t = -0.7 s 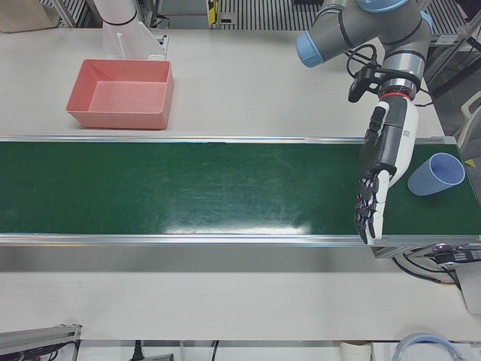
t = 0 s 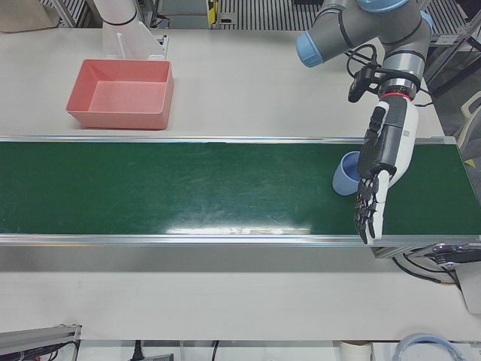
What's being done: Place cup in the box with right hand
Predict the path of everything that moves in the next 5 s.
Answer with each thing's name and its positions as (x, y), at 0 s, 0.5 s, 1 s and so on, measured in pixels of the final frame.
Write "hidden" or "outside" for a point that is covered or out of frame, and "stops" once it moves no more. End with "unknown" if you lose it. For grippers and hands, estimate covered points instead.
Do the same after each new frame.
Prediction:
blue plastic cup: (353, 173) (305, 173) (256, 172) (208, 172) (158, 172) (107, 172) (59, 172) (14, 172) hidden hidden hidden

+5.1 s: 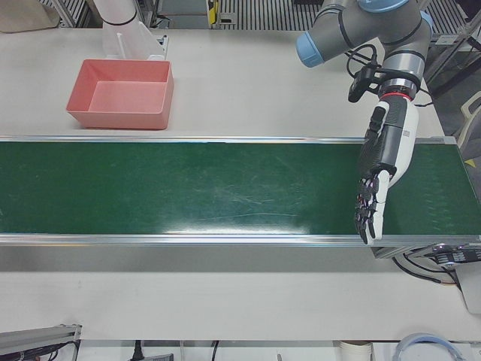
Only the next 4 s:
blue plastic cup: hidden hidden hidden hidden (46, 35) (61, 44) (89, 63) (118, 82) (133, 92)

